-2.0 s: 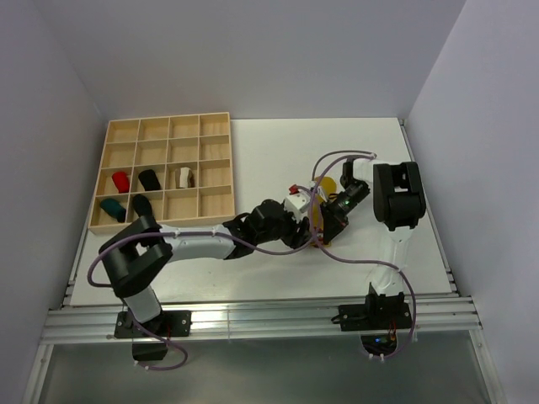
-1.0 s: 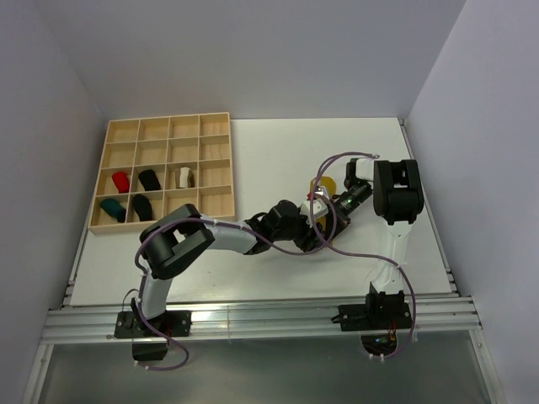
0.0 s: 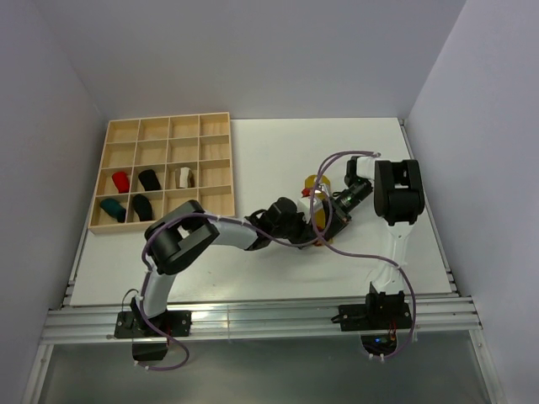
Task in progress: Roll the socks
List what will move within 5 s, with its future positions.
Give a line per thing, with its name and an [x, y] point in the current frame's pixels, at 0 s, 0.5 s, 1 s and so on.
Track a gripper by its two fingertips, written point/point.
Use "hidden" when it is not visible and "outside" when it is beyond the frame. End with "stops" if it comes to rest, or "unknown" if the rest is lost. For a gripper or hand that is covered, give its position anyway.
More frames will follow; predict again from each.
yellow socks: [319, 210] [308, 215] [305, 220] [303, 224] [303, 225] [303, 224] [305, 221] [312, 219] [317, 218] stops
robot's left gripper: [316, 240]/[316, 241] [302, 246]/[303, 246] [300, 257]/[300, 257] [298, 256]/[299, 256] [297, 255]/[298, 254] [297, 254]/[297, 254] [296, 251]/[298, 250] [287, 233]/[292, 232] [296, 236]/[303, 242] [305, 238]/[311, 251] [311, 243]/[314, 257]
robot's right gripper: [326, 239]/[327, 239] [332, 230]/[336, 225] [321, 246]/[324, 233] [312, 262]/[312, 246] [308, 262]/[309, 249] [304, 257]/[305, 250] [308, 252]/[308, 250] [316, 247]/[317, 246] stops

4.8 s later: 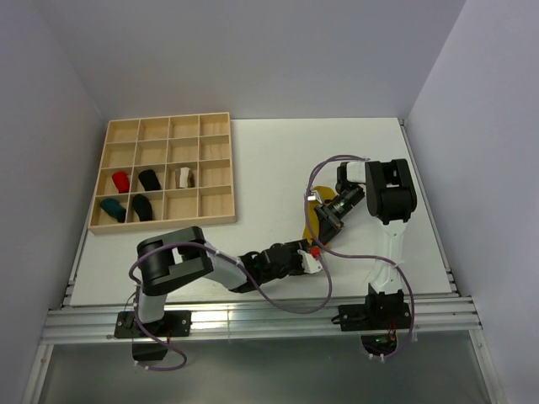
yellow socks: [318, 217] [320, 217] [322, 218] [322, 218] [309, 226] [301, 232] stops
robot's left gripper: [309, 244]/[313, 258] [316, 242]/[318, 255] [321, 247]/[321, 247] [321, 246]/[321, 246] [309, 251]/[310, 251] [298, 257]/[299, 256] [297, 253]/[297, 253] [297, 252]/[297, 252] [297, 252]/[297, 252] [296, 252]/[298, 251] [292, 245]/[295, 243]
robot's right gripper: [319, 246]/[320, 246] [320, 246]/[320, 246] [322, 246]/[323, 246] [325, 230]/[328, 228] [334, 221]/[339, 218] [317, 238]/[320, 229] [308, 258]/[308, 244] [304, 260]/[304, 244] [299, 260]/[299, 247] [301, 257]/[301, 252] [300, 257]/[300, 253]

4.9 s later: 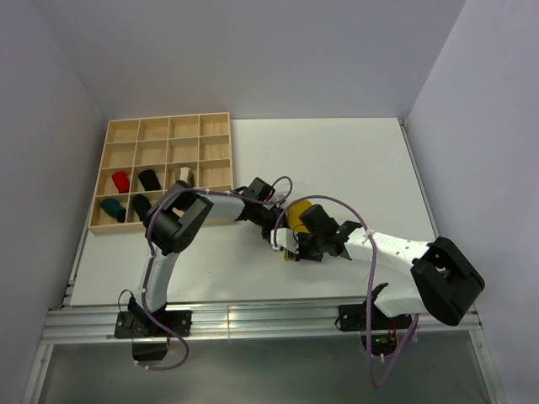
yellow socks: [299, 231] [299, 231] [299, 231] [299, 231] [297, 230] [293, 229] [289, 228] stops
robot's left gripper: [292, 247]/[295, 245] [283, 227]/[288, 225] [282, 220]/[290, 218] [292, 228]/[293, 228] [284, 225]/[284, 225] [279, 223]/[279, 223] [275, 223]/[275, 223] [272, 223]/[274, 222] [263, 227]/[268, 225] [286, 236]/[292, 239] [289, 239]/[293, 242]
robot's right gripper: [300, 257]/[300, 253] [300, 258]/[300, 253] [300, 258]/[300, 254] [300, 258]/[300, 254] [304, 255]/[304, 251] [300, 250]/[300, 247] [297, 248]/[297, 246] stops

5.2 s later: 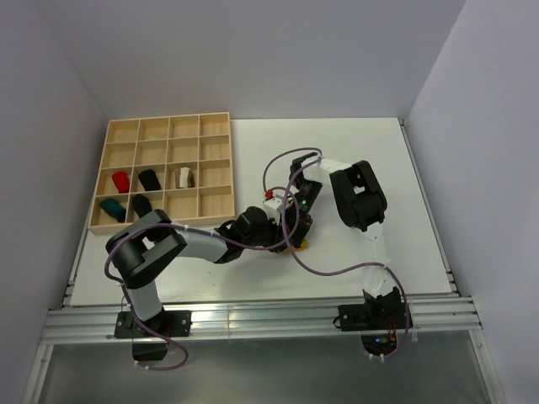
robot's left gripper: [290, 240]/[293, 242] [294, 241]/[295, 242] [293, 241]/[293, 241] [290, 241]/[291, 241] [280, 246]/[280, 246] [275, 251]/[275, 251] [276, 250]/[276, 250] [276, 249]/[276, 249] [278, 243]/[278, 243] [276, 235]/[276, 235] [266, 215]/[270, 214]
robot's right gripper: [296, 247]/[296, 246] [298, 247]/[299, 244] [297, 244]/[299, 240] [302, 226]/[305, 221] [310, 236]/[312, 225] [292, 251]/[291, 232] [286, 261]/[282, 244] [285, 255]/[284, 249] [289, 248]/[289, 244] [289, 244]/[289, 241] [294, 250]/[294, 248]

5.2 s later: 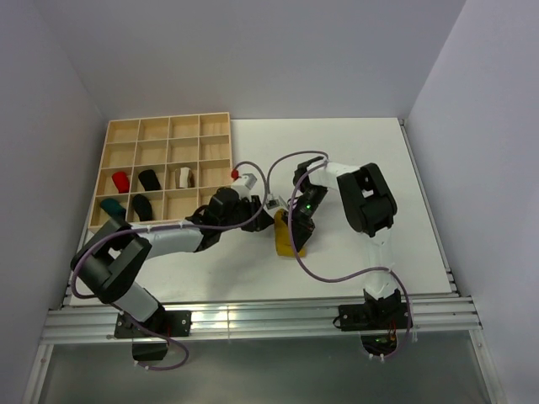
robot's left gripper: [268, 220]/[274, 220] [281, 238]/[287, 242] [285, 237]/[291, 242] [289, 243]/[291, 243] [290, 246]/[290, 246] [288, 246]/[288, 246] [284, 251]/[284, 251] [285, 252]/[285, 252] [285, 254]/[285, 254] [285, 254]/[287, 253] [286, 251]/[287, 250]
robot's right gripper: [296, 251]/[296, 249] [296, 248]/[296, 247] [296, 248]/[297, 247] [297, 248]/[297, 247] [297, 246]/[298, 244] [308, 224]/[310, 219] [306, 250]/[307, 236] [295, 259]/[294, 243] [293, 262]/[292, 251] [296, 260]/[295, 255] [298, 254]/[298, 251]

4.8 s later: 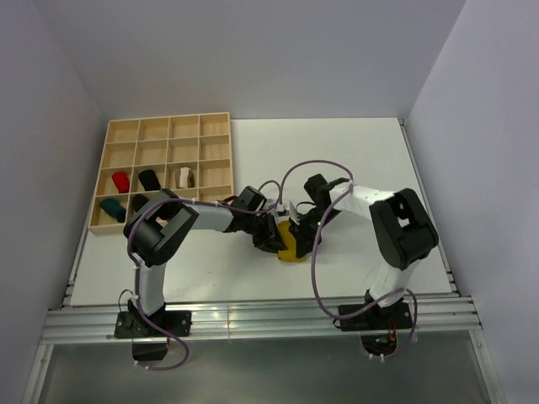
robot's left gripper: [285, 253]/[287, 252] [285, 249]/[286, 248] [278, 242]/[280, 242] [275, 234]/[283, 236] [289, 241]/[294, 246] [295, 248]/[295, 248] [297, 249]/[297, 249] [288, 250]/[288, 250] stops
robot's right gripper: [298, 256]/[298, 252] [297, 252]/[298, 250] [299, 250]/[299, 249] [300, 251]/[301, 251] [301, 252]/[302, 251] [303, 253]/[304, 252] [303, 251]/[307, 248] [313, 228]/[319, 221] [306, 249]/[308, 235] [299, 259]/[297, 243] [297, 260]/[296, 251]

